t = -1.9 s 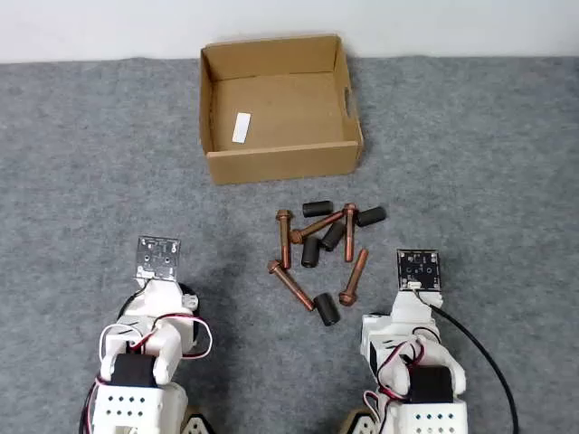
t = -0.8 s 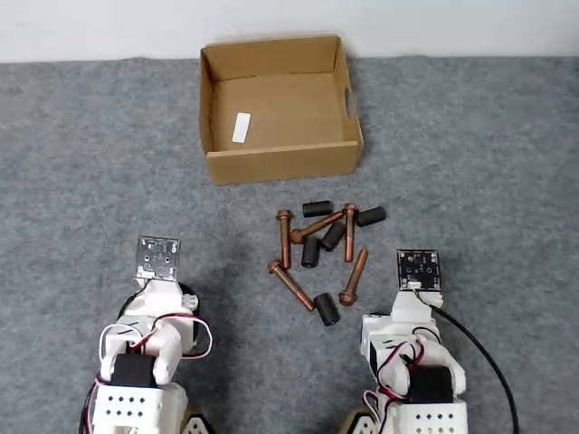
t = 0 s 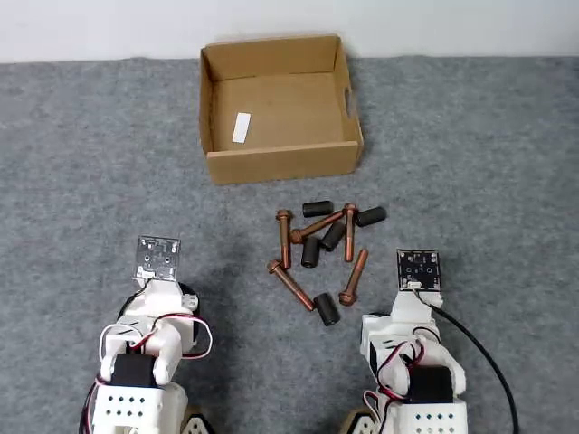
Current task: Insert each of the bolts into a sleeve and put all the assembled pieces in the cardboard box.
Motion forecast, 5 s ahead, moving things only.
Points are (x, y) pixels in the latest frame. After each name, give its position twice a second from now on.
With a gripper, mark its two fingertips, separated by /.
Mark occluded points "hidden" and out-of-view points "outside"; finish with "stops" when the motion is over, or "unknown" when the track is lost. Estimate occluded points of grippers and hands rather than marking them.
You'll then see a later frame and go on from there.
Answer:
right gripper: (379, 318)/(389, 318) (379, 318)/(389, 318) (379, 318)/(389, 318) (383, 302)/(394, 302) (395, 296)/(406, 294) (394, 285)/(407, 280) (355, 305)/(371, 297) (320, 319)/(342, 309) (312, 312)/(340, 302) (315, 308)/(339, 299) (349, 303)/(370, 295)

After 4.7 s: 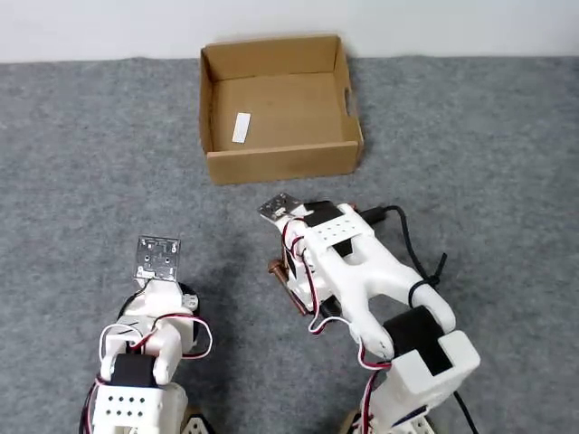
copper bolt: (289, 287) (289, 287) (289, 287) (289, 287) (289, 287) (289, 287) (289, 287) (289, 287) (274, 292) (267, 288) (232, 272)
left gripper: (174, 289)/(184, 290) (174, 289)/(184, 290) (176, 289)/(185, 290) (175, 284)/(185, 285) (187, 281)/(198, 283) (225, 288)/(240, 291) (243, 285)/(265, 287) (261, 282)/(289, 284) (267, 278)/(284, 280) (258, 271)/(276, 272) (219, 256)/(240, 257)
right gripper: (318, 307)/(338, 297) (370, 301)/(391, 293) (421, 296)/(443, 292) (451, 295)/(473, 298) (458, 293)/(479, 299) (465, 295)/(487, 302) (470, 297)/(492, 306) (476, 300)/(497, 309) (476, 301)/(497, 311) (472, 302)/(493, 307) (436, 296)/(460, 296)

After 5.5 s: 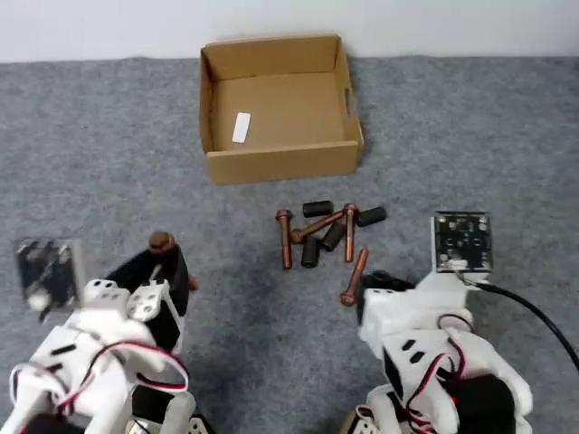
black sleeve: (379, 283) (338, 285) (297, 286) (273, 288) (276, 288) (281, 280) (280, 283) (289, 274) (310, 249) hidden hidden
copper bolt: (174, 259) (202, 256) (229, 252) (250, 253) (259, 263) (265, 269) (276, 283) (288, 275) (310, 212) (312, 121) (298, 112)
left gripper: (156, 250)/(176, 250) (181, 245)/(203, 245) (207, 241)/(230, 241) (227, 243)/(250, 243) (237, 252)/(260, 254) (243, 257)/(266, 259) (244, 261)/(284, 274) (238, 268)/(282, 283) (208, 267)/(226, 274) (173, 265)/(182, 265) (173, 274)/(183, 275)
right gripper: (365, 282)/(392, 281) (324, 286)/(350, 279) (284, 289)/(309, 277) (261, 292)/(285, 276) (263, 293)/(287, 276) (269, 288)/(290, 269) (269, 290)/(290, 272) (278, 280)/(301, 264) (298, 216)/(322, 206) (300, 125)/(323, 119) (287, 118)/(308, 112)

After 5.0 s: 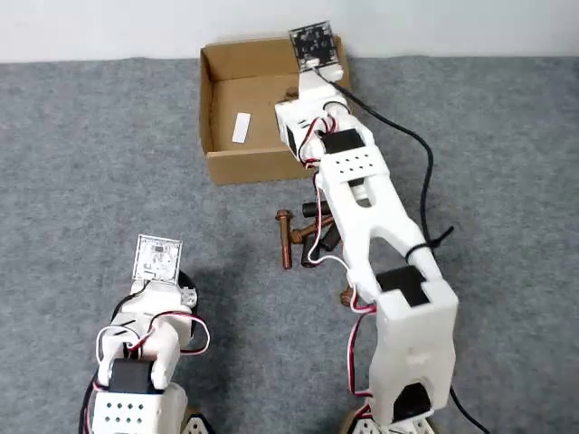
copper bolt: (298, 112) hidden (293, 151) stops
right gripper: (287, 118)/(308, 112) (284, 149)/(305, 143) (287, 147)/(315, 140) (311, 169)/(335, 158) (349, 207)/(363, 188) (366, 224)/(373, 201) (368, 226)/(368, 205) (367, 223)/(365, 204) (368, 213)/(370, 196) (377, 200)/(396, 192) (395, 235)/(416, 237)

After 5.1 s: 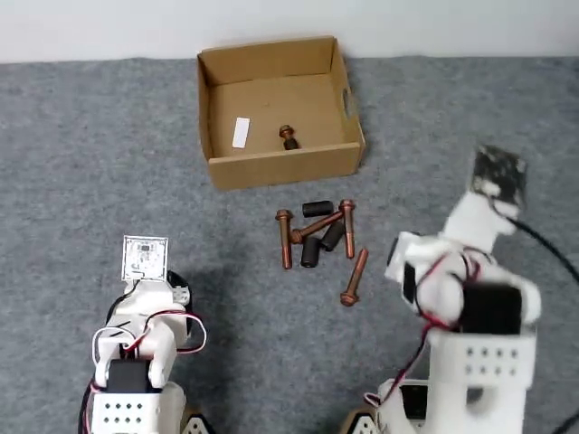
black sleeve: hidden (425, 260) (426, 262) (428, 263) (440, 267) stops
black sleeve: (310, 252) (310, 252) (310, 252) (310, 252) (310, 252) (310, 252) (310, 252) (310, 252) (305, 241) (303, 255) (302, 267)
left gripper: (162, 273)/(172, 275) (165, 266)/(175, 268) (206, 250)/(219, 252) (280, 223)/(301, 224) (294, 219)/(326, 220) (304, 227)/(336, 231) (302, 232)/(331, 237) (304, 249)/(321, 254) (297, 238)/(316, 241) (284, 238)/(311, 243) (264, 230)/(299, 231)
right gripper: (399, 241)/(420, 246) (410, 260)/(437, 269) (411, 261)/(439, 270) (413, 263)/(442, 270) (424, 265)/(453, 274) stops

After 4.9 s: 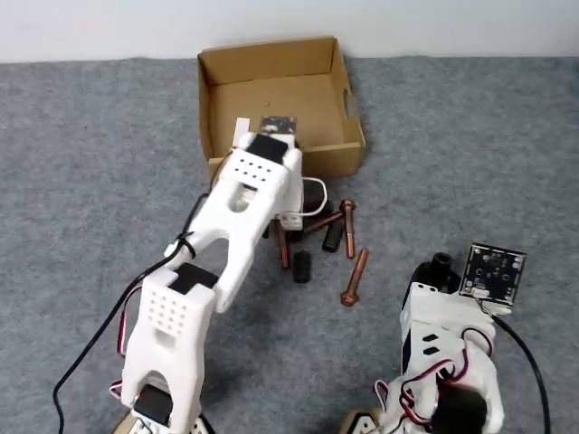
black sleeve: (439, 269) (439, 269) (436, 272) (420, 285) (391, 288) (362, 291) (319, 301) (301, 299) (301, 299) (301, 301) (306, 294)
copper bolt: (282, 238) (281, 237) (279, 231) (286, 214) (267, 237) (248, 260) (258, 258) (282, 266) (290, 276) (298, 295) (307, 294)
left gripper: (266, 232)/(299, 235) (261, 222)/(297, 220) (273, 216)/(290, 217) (277, 195)/(295, 196) (255, 219)/(275, 220) (232, 243)/(254, 243) (240, 241)/(262, 244) (264, 248)/(287, 254) (269, 258)/(297, 267) (269, 277)/(307, 293) (252, 274)/(294, 297)
right gripper: (423, 267)/(452, 276) (423, 267)/(452, 276) (421, 270)/(450, 279) (405, 285)/(434, 291) (377, 290)/(405, 292) (349, 295)/(377, 293) (307, 308)/(331, 297) (289, 307)/(312, 291) (289, 307)/(311, 289) (290, 309)/(311, 290) (297, 305)/(318, 285)

